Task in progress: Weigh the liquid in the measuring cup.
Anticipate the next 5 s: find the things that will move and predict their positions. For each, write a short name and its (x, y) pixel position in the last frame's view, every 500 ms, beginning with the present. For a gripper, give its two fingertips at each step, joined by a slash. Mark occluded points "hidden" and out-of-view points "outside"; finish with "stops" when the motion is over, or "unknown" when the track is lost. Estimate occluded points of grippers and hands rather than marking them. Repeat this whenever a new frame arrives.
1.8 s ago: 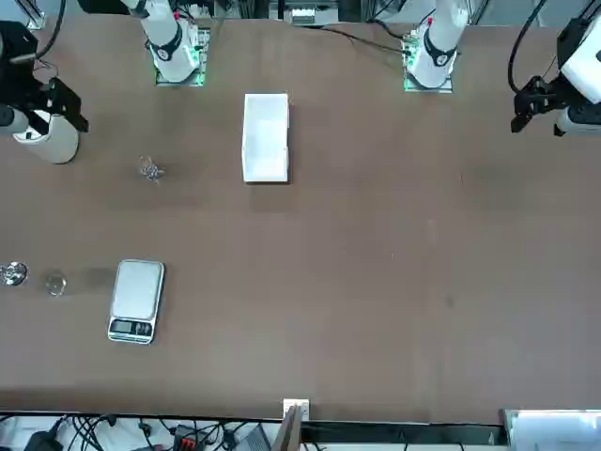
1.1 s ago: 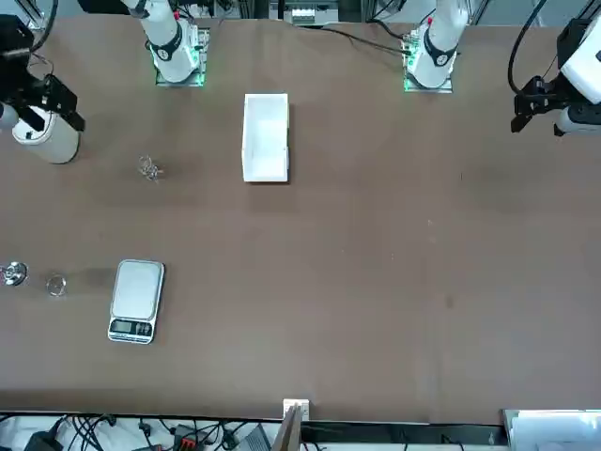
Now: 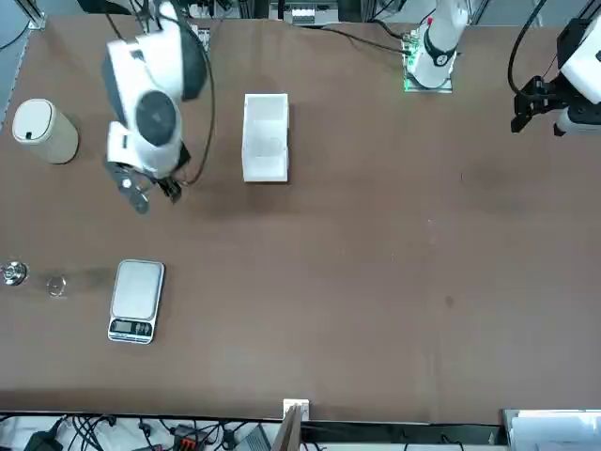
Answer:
left gripper: (175, 201)/(147, 183) (180, 218)/(168, 192) (175, 212)/(170, 185) (169, 206)/(173, 178) (163, 200)/(173, 172) (155, 196)/(168, 169) (151, 193)/(163, 167) (146, 191)/(158, 166) (142, 189)/(154, 164) stops

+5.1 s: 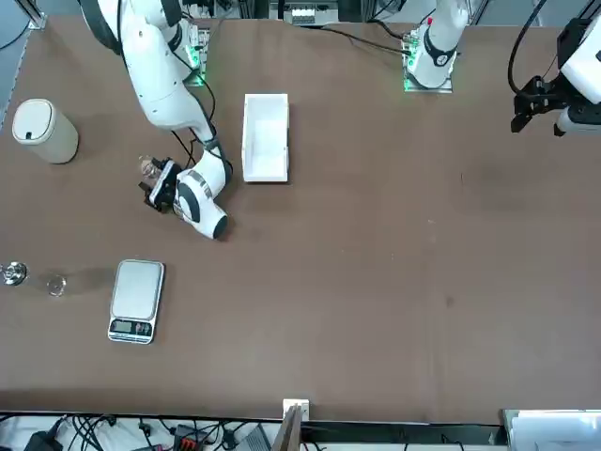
small clear measuring cup: (149, 169) (148, 168) (148, 168) (148, 167) (148, 166) (148, 165) (147, 164) (147, 164) (145, 167) (139, 186) (124, 223)
left gripper: (140, 184)/(153, 161) (141, 181)/(154, 158) (141, 180)/(154, 157) (141, 180)/(154, 156) (139, 176)/(153, 153) (136, 173)/(151, 150) (136, 171)/(150, 149) (137, 170)/(149, 151) (134, 171)/(146, 153) (127, 194)/(137, 173) (112, 238)/(117, 210)

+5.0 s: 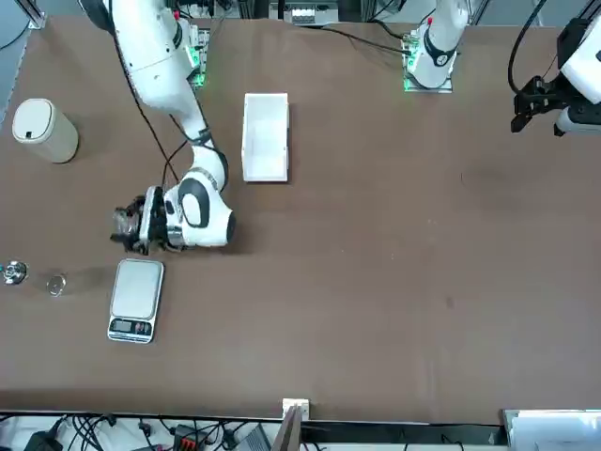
small clear measuring cup: (124, 223) (124, 263) (128, 280) (131, 288) stops
left gripper: (112, 238)/(117, 210) (117, 279)/(115, 252) (120, 299)/(116, 273) (124, 306)/(119, 276) (136, 300)/(131, 267) (152, 286)/(144, 252) (164, 271)/(150, 237) (161, 257)/(137, 225) (128, 228)/(92, 210) (94, 191)/(54, 184) (72, 158)/(30, 158)

